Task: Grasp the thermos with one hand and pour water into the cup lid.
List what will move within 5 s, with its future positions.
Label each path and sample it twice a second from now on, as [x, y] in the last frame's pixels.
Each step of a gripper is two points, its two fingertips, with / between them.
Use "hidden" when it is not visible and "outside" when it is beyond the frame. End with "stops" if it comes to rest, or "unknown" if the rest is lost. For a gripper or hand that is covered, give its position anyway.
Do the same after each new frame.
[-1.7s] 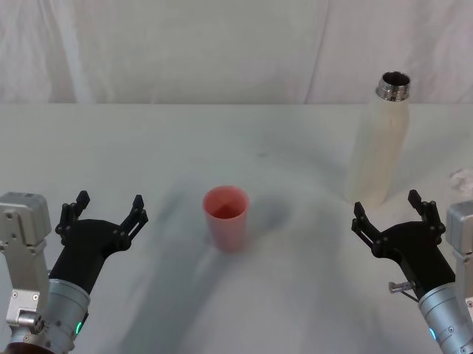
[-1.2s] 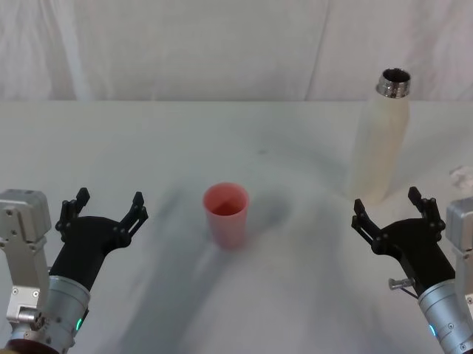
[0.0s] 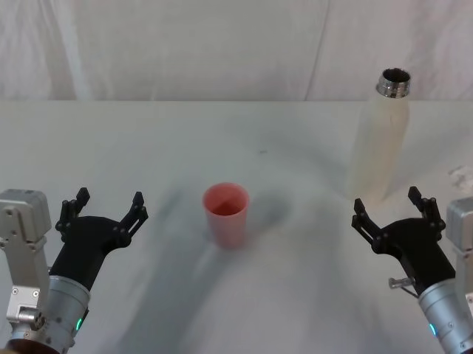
white thermos bottle: [379, 142] [379, 142] [379, 142] [379, 142] [378, 141] [376, 139] [377, 137] [379, 136] [381, 127] [384, 111] [383, 102]
robot's right gripper: [359, 204]/[410, 193] [362, 189]/[411, 182] [358, 170]/[406, 163] [358, 157]/[404, 152] [357, 147]/[403, 143] [353, 145]/[397, 140] [353, 141]/[397, 136] [353, 135]/[397, 130] [354, 135]/[396, 131] [356, 123]/[400, 117] [357, 94]/[403, 84]

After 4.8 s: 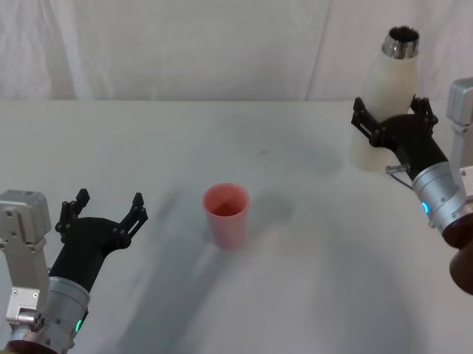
white thermos bottle: [386, 102] [378, 102] [371, 103] [356, 113] [337, 122] [322, 136] [309, 149] [306, 155] [303, 159] [299, 163] [300, 162]
robot's right gripper: [358, 101]/[403, 93] [355, 97]/[401, 86] [342, 108]/[389, 89] [327, 120]/[373, 93] [308, 138]/[349, 104] [298, 154]/[332, 116] [284, 169]/[311, 129] [285, 174]/[307, 135] [283, 177]/[301, 139] [279, 181]/[294, 144] [280, 180]/[293, 143]

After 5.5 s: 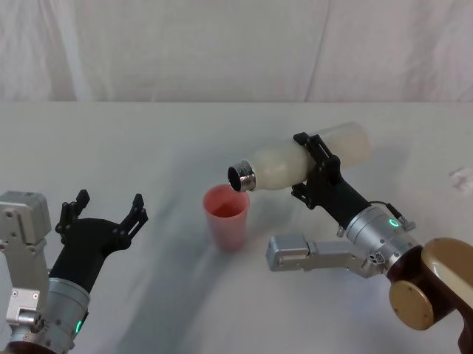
white thermos bottle: [301, 159] [301, 152] [301, 145] [301, 143] [300, 144] [302, 146] [302, 146] [302, 144] stops
robot's right gripper: [282, 178]/[293, 141] [282, 170]/[292, 133] [282, 165]/[292, 129] [283, 162]/[291, 127] [282, 162]/[290, 127] [283, 162]/[292, 127] [283, 162]/[291, 126] [284, 162]/[291, 126] [284, 161]/[292, 126] [283, 162]/[291, 126] [280, 163]/[291, 126]

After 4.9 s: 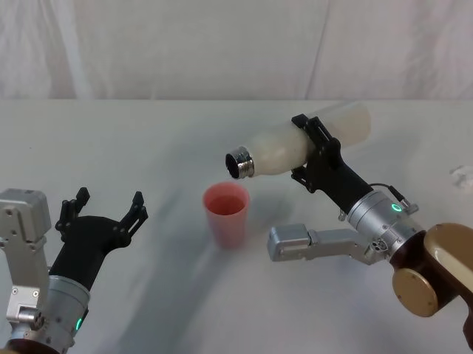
white thermos bottle: [299, 142] [305, 137] [310, 133] [326, 128] [348, 124] [371, 120] [388, 134] [399, 140] [398, 145] [395, 149] [395, 149]
robot's right gripper: [281, 162]/[291, 125] [280, 160]/[297, 121] [285, 151]/[311, 110] [299, 141]/[332, 102] [318, 131]/[361, 101] [342, 128]/[388, 111] [363, 137]/[407, 127] [373, 142]/[417, 135] [372, 145]/[415, 138] stops

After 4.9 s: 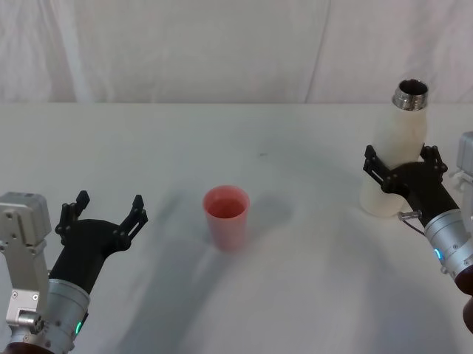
robot's right gripper: [369, 147]/[413, 140] [369, 147]/[414, 140] [369, 148]/[414, 141] [371, 152]/[417, 144] [374, 154]/[419, 146] [378, 157]/[424, 149] [379, 163]/[426, 155] [384, 173]/[431, 166] [376, 196]/[422, 187] [358, 213]/[403, 202] [350, 219]/[395, 207]

